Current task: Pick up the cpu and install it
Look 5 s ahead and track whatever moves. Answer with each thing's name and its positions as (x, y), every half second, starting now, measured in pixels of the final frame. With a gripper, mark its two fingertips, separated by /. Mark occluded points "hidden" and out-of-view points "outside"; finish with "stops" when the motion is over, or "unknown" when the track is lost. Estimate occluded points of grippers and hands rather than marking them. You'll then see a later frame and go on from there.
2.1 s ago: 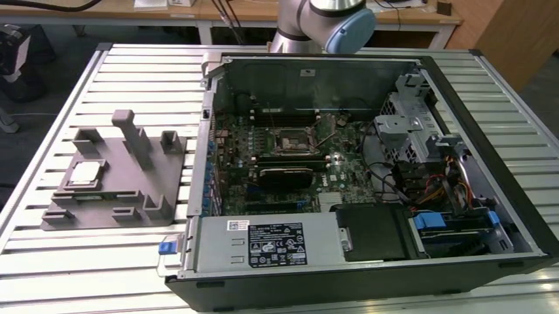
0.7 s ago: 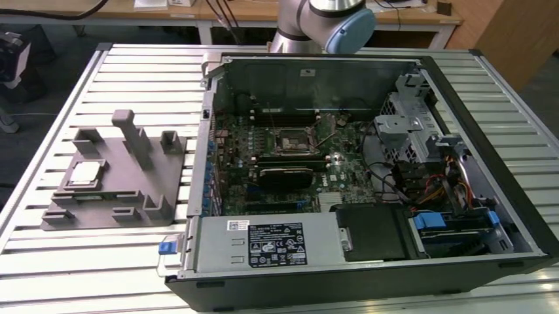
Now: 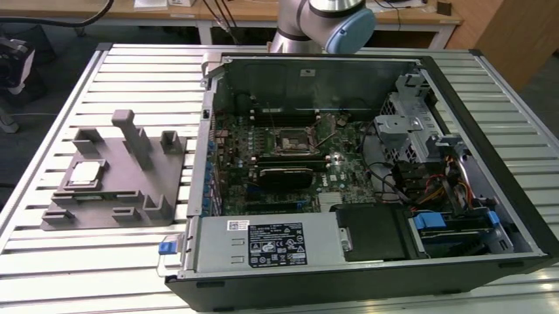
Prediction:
gripper: (32, 111)/(31, 111) (39, 115)/(29, 116) (49, 118)/(23, 120) (56, 121)/(19, 123) (63, 122)/(14, 125) (67, 123)/(9, 126) (69, 128)/(11, 130) (72, 131)/(14, 133) (74, 134)/(18, 136) (75, 137)/(23, 140) (76, 141)/(30, 144)

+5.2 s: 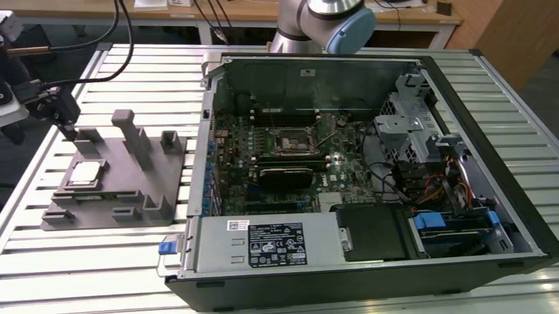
gripper: (77, 143)/(31, 146) (82, 146)/(37, 149) (85, 149)/(41, 152) (85, 150)/(41, 153) (85, 151)/(42, 153) (86, 151)/(42, 154) (86, 152)/(43, 155) (87, 152)/(43, 155) (88, 154)/(45, 157) stops

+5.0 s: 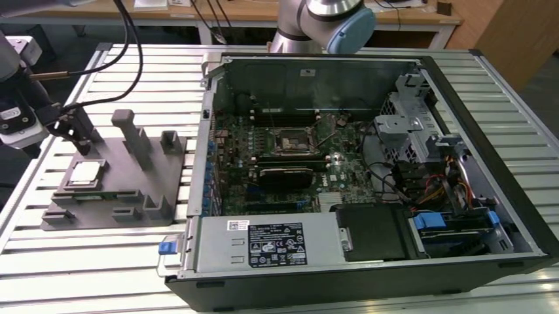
gripper: (89, 156)/(47, 159) (90, 157)/(48, 160) (91, 158)/(49, 160) (92, 160)/(51, 162) (96, 162)/(55, 164) (100, 165)/(59, 167) (102, 169)/(63, 170) (103, 171)/(68, 173) (104, 172)/(69, 174) (104, 174)/(73, 175) (104, 175)/(74, 176)

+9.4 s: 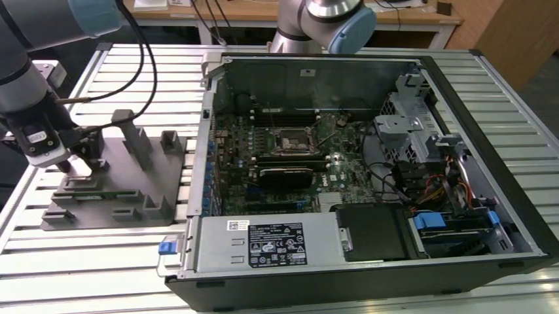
silver square CPU: (79, 167) (78, 165) (77, 163) (75, 162) (74, 160) (73, 159) (72, 157) (70, 156) (68, 153) (67, 151) (64, 148)
gripper: (99, 171)/(75, 172) (98, 170)/(73, 171) (97, 169)/(72, 170) (96, 167)/(71, 168) (95, 165)/(69, 166) (93, 164)/(68, 164) (93, 162)/(67, 163) (92, 161)/(66, 162) (90, 159)/(64, 160) (88, 157)/(62, 158) (87, 155)/(60, 155)

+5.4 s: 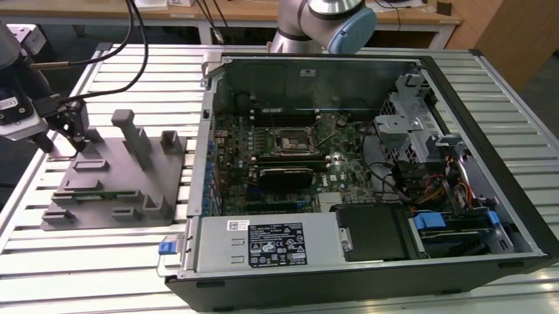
silver square CPU: (63, 147) (60, 144) (58, 142) (57, 140) (55, 137) (52, 134) (49, 130) (46, 127) (43, 123) (40, 119) (38, 116)
gripper: (85, 153)/(59, 154) (84, 150)/(56, 151) (82, 148)/(54, 149) (80, 145)/(52, 146) (78, 142)/(50, 143) (76, 139)/(48, 140) (74, 136)/(45, 136) (71, 132)/(42, 133) (69, 129)/(39, 129) (67, 125)/(37, 126) (64, 121)/(34, 121)

